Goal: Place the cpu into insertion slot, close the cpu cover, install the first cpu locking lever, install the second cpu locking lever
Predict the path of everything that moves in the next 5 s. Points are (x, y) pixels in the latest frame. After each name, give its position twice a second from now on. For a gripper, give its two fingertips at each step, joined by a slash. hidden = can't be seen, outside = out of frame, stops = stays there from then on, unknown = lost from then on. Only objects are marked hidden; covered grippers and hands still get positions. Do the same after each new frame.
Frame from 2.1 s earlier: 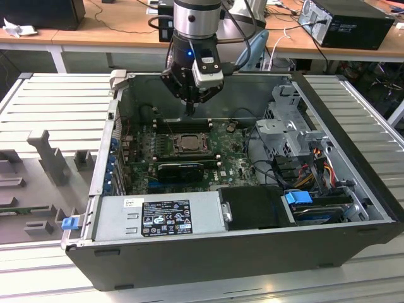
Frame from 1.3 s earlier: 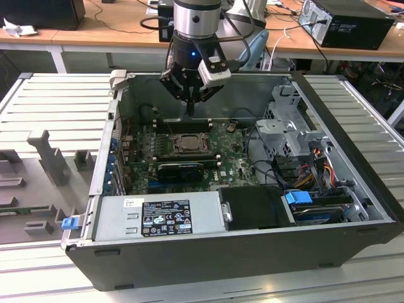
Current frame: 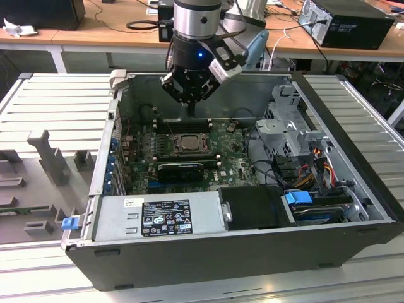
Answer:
gripper: (190, 117)/(190, 117) (183, 116)/(183, 116) (182, 118)/(181, 118) (182, 119)/(181, 119) (179, 119)/(178, 119) (173, 120)/(173, 120) (170, 122)/(170, 122) (158, 124)/(157, 124) stops

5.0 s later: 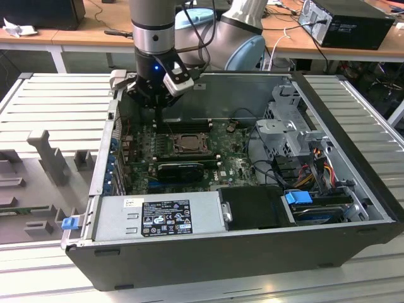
thin metal CPU locking lever: (168, 126) (168, 126) (169, 125) (170, 125) (171, 125) (172, 125) (172, 124) (174, 124) (178, 125) (183, 126) (187, 128)
gripper: (158, 121)/(158, 121) (160, 121)/(160, 121) (161, 121)/(161, 121) (163, 121)/(163, 121) (164, 121)/(164, 121) (166, 121)/(166, 121) (168, 121)/(168, 121) (170, 121)/(170, 121) (172, 121)/(172, 121) (175, 121)/(174, 121) (178, 121)/(178, 121)

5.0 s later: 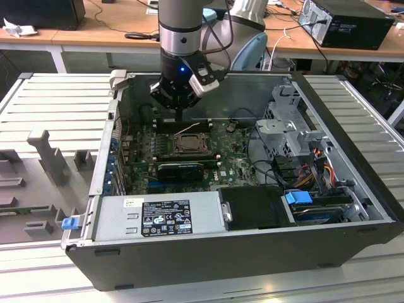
gripper: (178, 121)/(178, 121) (184, 121)/(184, 121) (186, 119)/(185, 119) (186, 122)/(186, 122) (189, 125)/(189, 125) (190, 126)/(190, 126) (192, 128)/(192, 128) (194, 129)/(194, 129) (195, 131)/(195, 131) stops

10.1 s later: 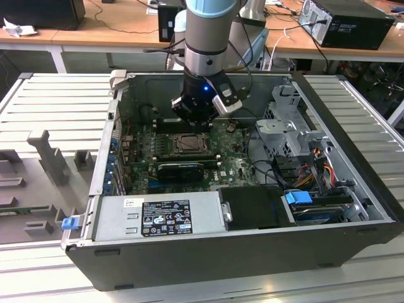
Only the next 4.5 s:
gripper: (197, 132)/(197, 132) (197, 134)/(197, 134) (197, 135)/(197, 135) (197, 135)/(197, 135) (198, 136)/(197, 136) (198, 136)/(197, 136) (198, 135)/(198, 135) (199, 140)/(198, 140) (199, 144)/(199, 144) (195, 147)/(194, 147)

